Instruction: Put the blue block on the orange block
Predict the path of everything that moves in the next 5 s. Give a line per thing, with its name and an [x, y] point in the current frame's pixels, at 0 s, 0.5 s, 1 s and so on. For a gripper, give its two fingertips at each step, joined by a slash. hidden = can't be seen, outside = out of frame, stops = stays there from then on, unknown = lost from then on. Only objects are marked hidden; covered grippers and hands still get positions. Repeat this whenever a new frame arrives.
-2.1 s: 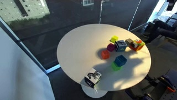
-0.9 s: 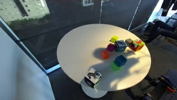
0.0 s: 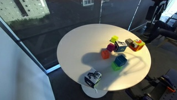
gripper: [158, 20]/[149, 26] [149, 22]/[141, 28] [143, 27]/[135, 32] [141, 30]/[133, 35] [141, 31]/[133, 35] [139, 33]/[131, 39] [135, 38]/[127, 44] [132, 43]/[124, 50] [130, 49]/[122, 56] [128, 53]/[120, 60] [126, 56]/[119, 63]

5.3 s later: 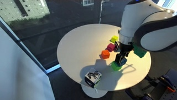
blue block: [121, 61] [121, 61] [120, 59] [120, 55] [118, 50] [114, 49] [112, 49] [110, 50] [108, 50] stops
gripper: [126, 56]/[119, 64] [124, 59]/[120, 63] [124, 57]/[119, 61] [123, 53]/[119, 57] [122, 48]/[117, 51] [119, 47]/[113, 51] [116, 47]/[110, 50] [113, 47]/[108, 51] [112, 48]/[106, 51] stops

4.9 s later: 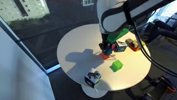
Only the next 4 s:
gripper: [111, 49]/[106, 52] [112, 47]/[104, 52] [115, 46]/[107, 52] [121, 45]/[113, 51] [130, 43]/[121, 50] [139, 41]/[130, 48] [147, 38]/[137, 45] [155, 32]/[144, 39] [166, 30]/[155, 37]

